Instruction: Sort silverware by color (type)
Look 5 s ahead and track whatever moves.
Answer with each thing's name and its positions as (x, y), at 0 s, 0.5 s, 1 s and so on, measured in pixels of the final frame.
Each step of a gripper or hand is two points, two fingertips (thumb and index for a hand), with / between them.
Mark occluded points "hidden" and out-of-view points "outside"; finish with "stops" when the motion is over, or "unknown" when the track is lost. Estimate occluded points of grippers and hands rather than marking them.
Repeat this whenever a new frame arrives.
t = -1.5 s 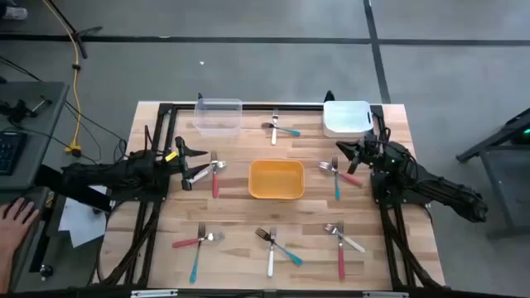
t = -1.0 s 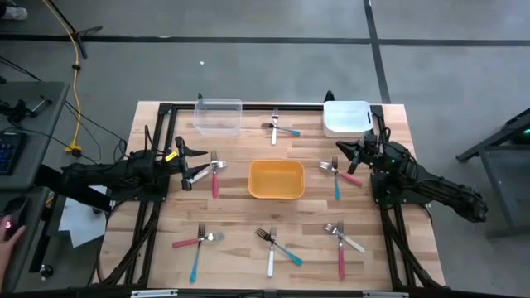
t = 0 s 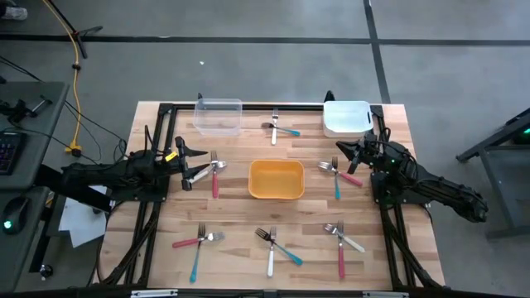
robot's right gripper: (336, 143)/(336, 142) (336, 143)/(336, 142) (337, 141)/(337, 141) (336, 140)/(336, 140) (332, 141)/(333, 141) (332, 154)/(335, 150) (331, 169)/(334, 165) (332, 171)/(337, 164) (329, 172)/(332, 167) (328, 164)/(328, 164) (337, 116)/(337, 116)

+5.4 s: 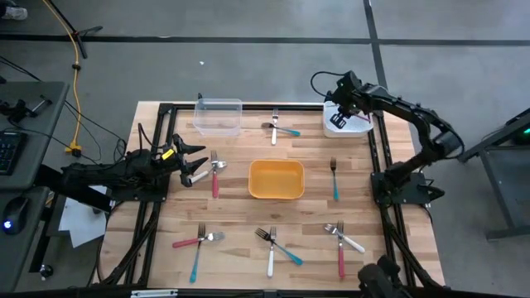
pink-handled fork: (350, 112) (348, 117) (344, 122) (344, 122) hidden hidden (344, 122) stops
robot's left gripper: (206, 148)/(208, 158) (206, 148)/(208, 158) (206, 148)/(208, 158) (207, 152)/(207, 155) (210, 157)/(210, 157) (212, 153)/(212, 155) (212, 161)/(215, 167) (211, 165)/(213, 171) (210, 166)/(212, 172) (212, 169)/(212, 169) (216, 144)/(216, 144)
robot's right gripper: (343, 111)/(343, 111) (340, 117)/(341, 116) (338, 115)/(340, 112) (318, 109)/(318, 109) (301, 128)/(301, 128) (301, 140)/(301, 140) stops

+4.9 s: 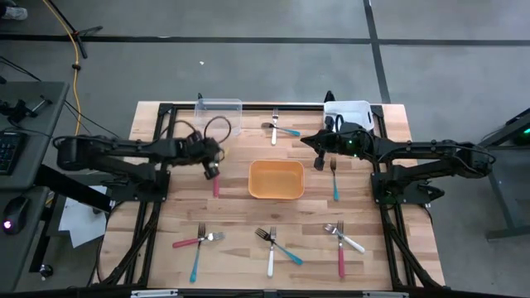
human hand: outside outside (170, 294)/(176, 282) outside (180, 292)/(185, 281) (187, 295)/(195, 284) (194, 296)/(201, 286) outside outside outside outside
robot's left gripper: (216, 151)/(216, 151) (220, 112)/(220, 112) (222, 108)/(222, 108) (222, 111)/(222, 111) (226, 114)/(227, 116) (235, 113)/(235, 114) (243, 104)/(243, 104) (255, 111)/(255, 111) (261, 136)/(261, 136) (263, 150)/(263, 150) (265, 161)/(265, 161)
robot's right gripper: (301, 140)/(301, 140) (301, 140)/(301, 140) (301, 140)/(301, 140) (301, 140)/(301, 140) (301, 139)/(301, 139) (301, 138)/(301, 138) (303, 135)/(303, 135) (303, 137)/(303, 137) (298, 152)/(298, 152) (301, 165)/(301, 165) (294, 195)/(294, 194)

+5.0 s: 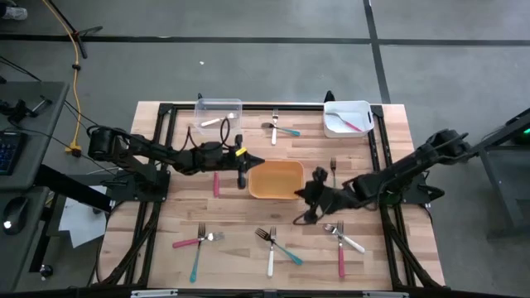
teal-handled fork: (279, 247) (281, 244) (282, 241) (284, 238) (290, 221) (296, 204) (285, 179) (283, 175) (280, 175) stops
robot's left gripper: (265, 161)/(265, 161) (265, 161)/(265, 162) (265, 162)/(265, 162) (265, 163)/(265, 163) (264, 156)/(264, 156) (260, 145)/(260, 145) (250, 131)/(250, 131) stops
robot's right gripper: (294, 195)/(294, 194) (281, 232)/(283, 224) (276, 249)/(278, 242) (283, 244)/(285, 238) (288, 236)/(288, 235) (293, 203)/(294, 202) (284, 177)/(285, 176) (280, 177)/(281, 176) (276, 176)/(276, 175) stops

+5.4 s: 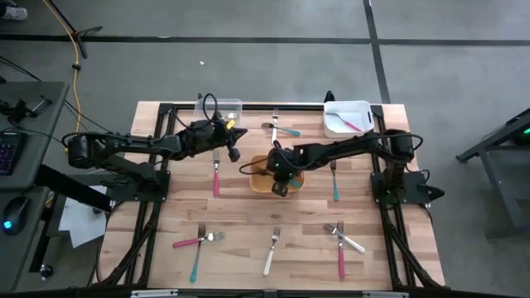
robot's left gripper: (247, 130)/(247, 130) (247, 130)/(247, 131) (248, 132)/(248, 132) (250, 127)/(250, 127) (246, 137)/(247, 138) (238, 156)/(239, 159) (220, 190)/(222, 195) (205, 219)/(207, 225) (203, 229)/(205, 235) (205, 235)/(207, 241) (205, 234)/(207, 241)
robot's right gripper: (274, 178)/(275, 176) (275, 167)/(275, 167) (282, 153)/(282, 153) (288, 145)/(288, 145) (290, 134)/(290, 134) (290, 135)/(290, 135) (289, 143)/(289, 143) stops

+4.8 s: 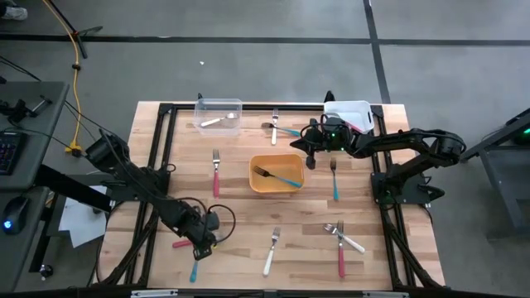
pink-handled fork: (198, 240) (199, 238) (200, 243) (209, 230) (236, 189) (248, 151) (249, 146) (249, 146) (250, 145) (283, 126) (318, 120)
robot's left gripper: (205, 235)/(206, 242) (206, 235)/(207, 241) (206, 239)/(206, 240) (218, 224)/(218, 224) (244, 185)/(244, 186) (249, 144)/(249, 144) (250, 143)/(250, 143) (250, 142)/(250, 143) (249, 139)/(250, 142) (248, 143)/(248, 148) (240, 132)/(240, 135)
robot's right gripper: (290, 144)/(290, 144) (290, 144)/(290, 144) (290, 144)/(290, 144) (290, 145)/(290, 145) (289, 147)/(289, 147) (272, 155)/(272, 149) (253, 158)/(251, 148) (247, 153)/(246, 145) (247, 149)/(247, 147) (276, 129)/(277, 127) (323, 113)/(324, 111)

